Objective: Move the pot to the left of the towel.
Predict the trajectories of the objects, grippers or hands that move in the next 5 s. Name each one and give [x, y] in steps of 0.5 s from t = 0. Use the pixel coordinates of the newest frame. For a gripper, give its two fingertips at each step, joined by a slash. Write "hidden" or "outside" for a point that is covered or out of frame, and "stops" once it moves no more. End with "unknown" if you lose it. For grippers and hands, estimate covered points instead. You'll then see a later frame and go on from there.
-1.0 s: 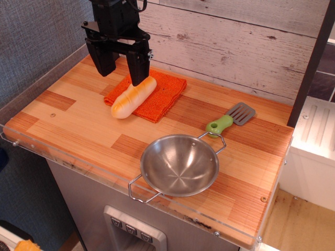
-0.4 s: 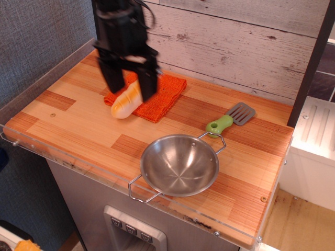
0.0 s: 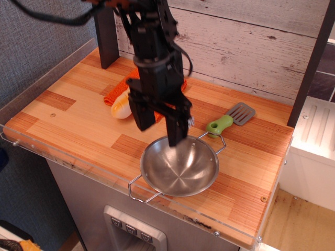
steel pot with two handles: [179, 166] [179, 165] [182, 163] [184, 158] [131, 87] [80, 87] [69, 85] stops
black robot gripper: [145, 128]/[175, 144] [145, 151]/[176, 168] [147, 156]/[167, 169] [148, 147]/[157, 154] [96, 86]/[103, 91] [49, 88]/[56, 92] [40, 88]/[47, 92] [31, 90]/[50, 90] [10, 67]/[46, 68] [49, 68]/[82, 75] [86, 76]/[116, 88]

